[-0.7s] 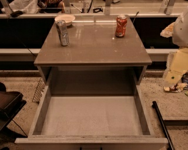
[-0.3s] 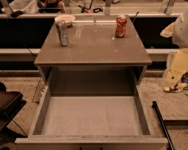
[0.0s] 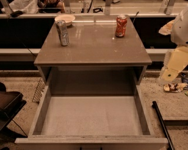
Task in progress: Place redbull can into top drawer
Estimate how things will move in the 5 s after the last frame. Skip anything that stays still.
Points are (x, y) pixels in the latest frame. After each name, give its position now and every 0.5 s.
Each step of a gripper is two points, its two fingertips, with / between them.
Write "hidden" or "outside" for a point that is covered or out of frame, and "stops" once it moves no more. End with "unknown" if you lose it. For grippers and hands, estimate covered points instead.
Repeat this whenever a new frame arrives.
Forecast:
robot gripper: (162, 82)/(159, 32) (139, 71)/(146, 30) (116, 59)/(130, 26) (98, 48)/(118, 20) (93, 44)/(114, 18) (83, 42)/(104, 18) (65, 37)/(86, 18) (58, 38)/(78, 20) (51, 39)/(70, 23) (52, 36)/(65, 26) (54, 34)/(61, 28)

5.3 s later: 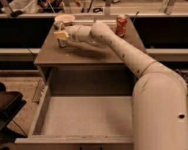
silver redbull can: (61, 34) (61, 31) (64, 33) (67, 39) (79, 55) (87, 72) (84, 78) (78, 93) (72, 102) (71, 107) (70, 110)
robot gripper: (55, 34)/(59, 29) (55, 30)/(59, 26) (56, 33)/(61, 28) (59, 40)/(64, 32) (71, 56)/(76, 47) (79, 74)/(84, 64) (77, 80)/(82, 70) (71, 96)/(76, 86) (67, 106)/(71, 96) (65, 111)/(69, 100) (65, 113)/(69, 102)

